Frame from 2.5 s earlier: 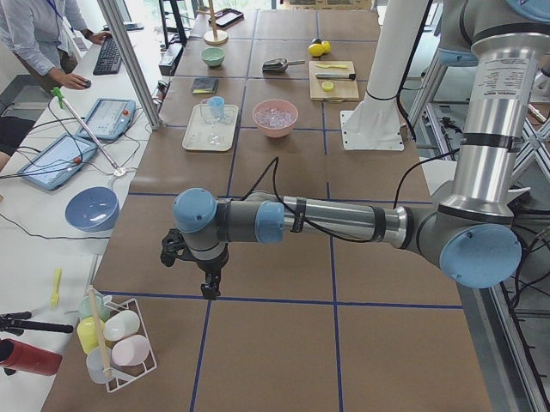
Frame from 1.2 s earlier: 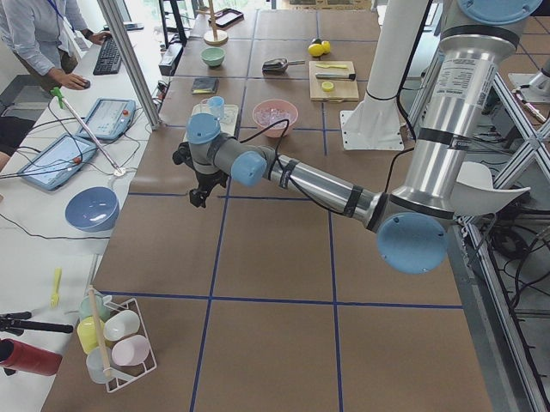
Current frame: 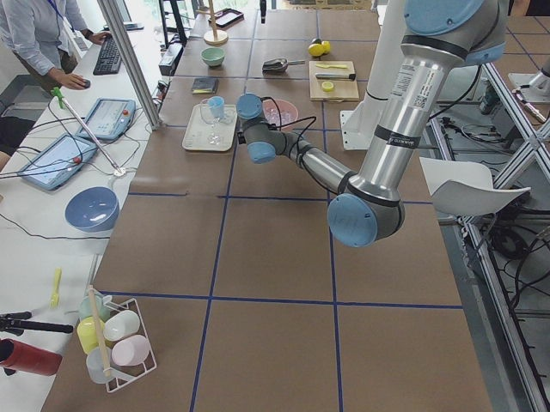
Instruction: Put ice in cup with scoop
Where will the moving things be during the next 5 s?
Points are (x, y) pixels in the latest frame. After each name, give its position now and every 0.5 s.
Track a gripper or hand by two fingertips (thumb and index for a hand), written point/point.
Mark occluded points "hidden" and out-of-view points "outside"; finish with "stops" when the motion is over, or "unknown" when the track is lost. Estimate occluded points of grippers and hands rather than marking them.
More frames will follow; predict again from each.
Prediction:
metal scoop: (279, 65) (279, 65) (279, 65) (279, 65) (279, 65) (279, 65) (278, 64) (268, 51) (258, 37) (251, 36) (248, 41)
robot's right gripper: (265, 25)/(265, 19) (273, 42)/(275, 37) (292, 59)/(294, 51) (300, 68)/(300, 59) (301, 69)/(301, 63) (301, 69)/(300, 64) (299, 66)/(298, 64) (287, 53)/(288, 51) (280, 42)/(279, 40) (274, 40)/(272, 38) (271, 47)/(269, 45)

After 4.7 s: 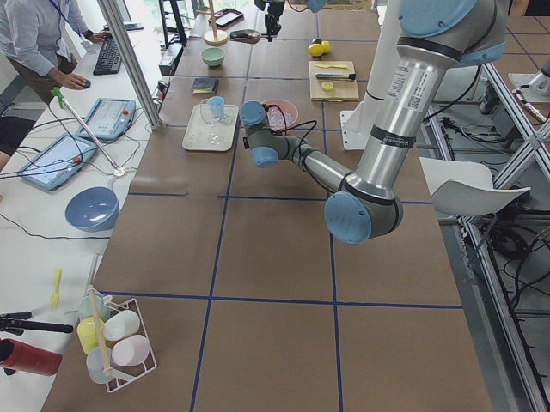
metal scoop: (248, 36) (248, 45) (253, 51) (259, 56) (264, 62) (268, 70) (271, 78) (272, 82) (272, 82) (271, 87) (269, 93)
robot's left gripper: (255, 148)/(276, 144) (255, 148)/(276, 144) (255, 149)/(276, 145) (256, 148)/(277, 144) (262, 144)/(282, 141) (263, 144)/(284, 140) (265, 143)/(285, 140) (265, 137)/(285, 135) stops
robot's right gripper: (272, 42)/(270, 40) (271, 48)/(269, 46) (275, 49)/(272, 46) (277, 47)/(274, 45) (277, 46)/(273, 44) (274, 43)/(270, 42) (277, 55)/(273, 54) (278, 55)/(273, 55) (278, 55)/(273, 54) (274, 57)/(270, 56) (273, 60)/(268, 60)

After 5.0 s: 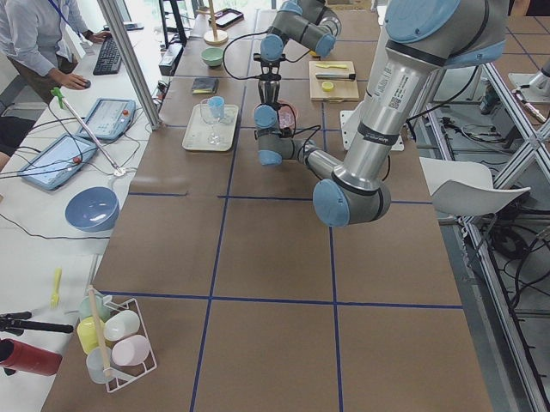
metal scoop: (269, 93) (272, 97) (275, 100) (276, 103) (276, 106) (275, 106) (275, 105) (274, 103) (273, 101) stops
robot's right gripper: (273, 60)/(268, 60) (276, 62)/(272, 62) (278, 65)/(274, 65) (278, 69)/(273, 70) (276, 77)/(272, 77) (275, 82)/(271, 82) (275, 83)/(271, 83) (275, 88)/(271, 88) stops

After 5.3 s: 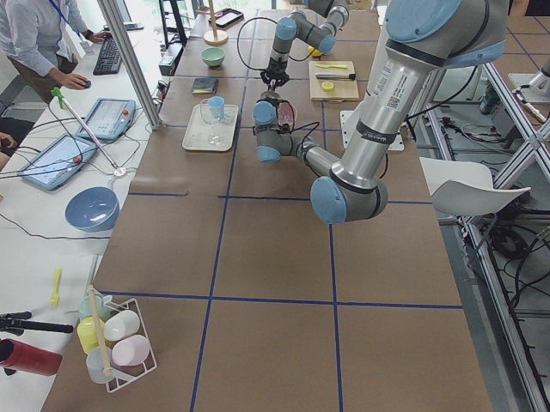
metal scoop: (270, 97) (261, 83) (252, 69) (243, 58) (235, 50) (233, 59) (233, 68) (231, 74) stops
robot's left gripper: (263, 134)/(283, 133) (258, 137)/(278, 135) (233, 149)/(254, 147) (203, 164)/(226, 158) (187, 191)/(210, 180) (194, 216)/(215, 199) (199, 224)/(217, 203) (200, 224)/(217, 202) stops
robot's right gripper: (274, 91)/(270, 90) (270, 85)/(266, 84) (265, 72)/(261, 70) (261, 51)/(258, 50) (260, 48)/(258, 46) (259, 53)/(257, 51) (258, 63)/(256, 60) (257, 63)/(254, 61) (256, 62)/(254, 59) (257, 59)/(255, 57) (258, 58)/(255, 55)

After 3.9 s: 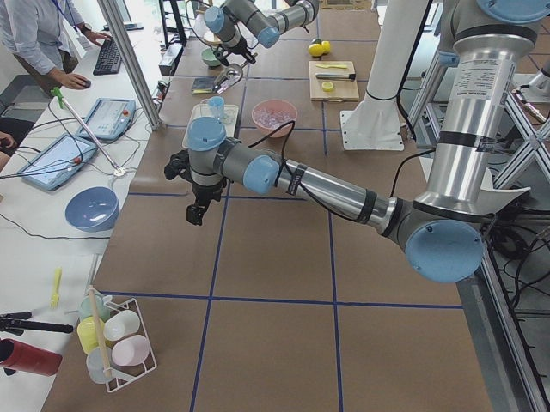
metal scoop: (229, 76) (230, 75) (230, 74) (231, 71) (232, 60) (235, 40) (240, 25) (254, 33) (269, 40) (281, 47) (280, 52)
hand on the left: (82, 79)/(90, 82) (82, 79)/(90, 82) (82, 79)/(90, 82) (82, 79)/(89, 82) (82, 79)/(89, 82) (82, 79)/(89, 82) (84, 77)/(91, 81) (90, 67)/(98, 70) (97, 56)/(106, 60) (103, 48)/(112, 51) (98, 52)/(108, 55)
robot's left gripper: (199, 223)/(216, 201) (198, 221)/(216, 200) (198, 220)/(216, 199) (198, 219)/(216, 198) (197, 217)/(215, 196) (194, 214)/(212, 193) (194, 214)/(212, 193) (194, 214)/(212, 193) (192, 213)/(210, 193) (191, 212)/(209, 191) (189, 209)/(207, 189)
robot's right gripper: (256, 63)/(254, 60) (257, 60)/(255, 57) (258, 58)/(255, 55) (257, 57)/(255, 54) (259, 49)/(257, 46) (263, 28)/(262, 26) (279, 26)/(279, 23) (292, 36)/(292, 33) (302, 50)/(302, 47) (305, 56)/(305, 53) (301, 62)/(302, 59)

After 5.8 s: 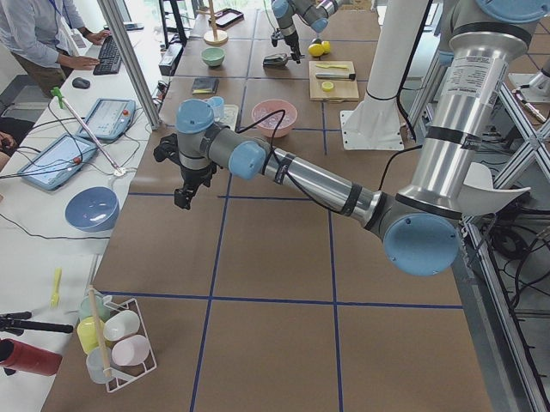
hand on the left: (91, 59)/(101, 62) (91, 59)/(101, 61) (94, 55)/(103, 58) (99, 49)/(108, 53) (91, 62)/(100, 65) (84, 75)/(91, 79) stops
robot's left gripper: (187, 207)/(206, 187) (189, 213)/(207, 192) (191, 235)/(209, 213) (198, 284)/(216, 258) (217, 306)/(232, 277) (221, 302)/(234, 272) (222, 293)/(233, 263) stops
robot's right gripper: (299, 63)/(299, 53) (277, 43)/(279, 35) (269, 23)/(268, 15) (271, 12)/(269, 6) (272, 11)/(270, 4) (273, 12)/(272, 6) (273, 12)/(272, 6) (274, 9)/(274, 3) (273, 5)/outside stops

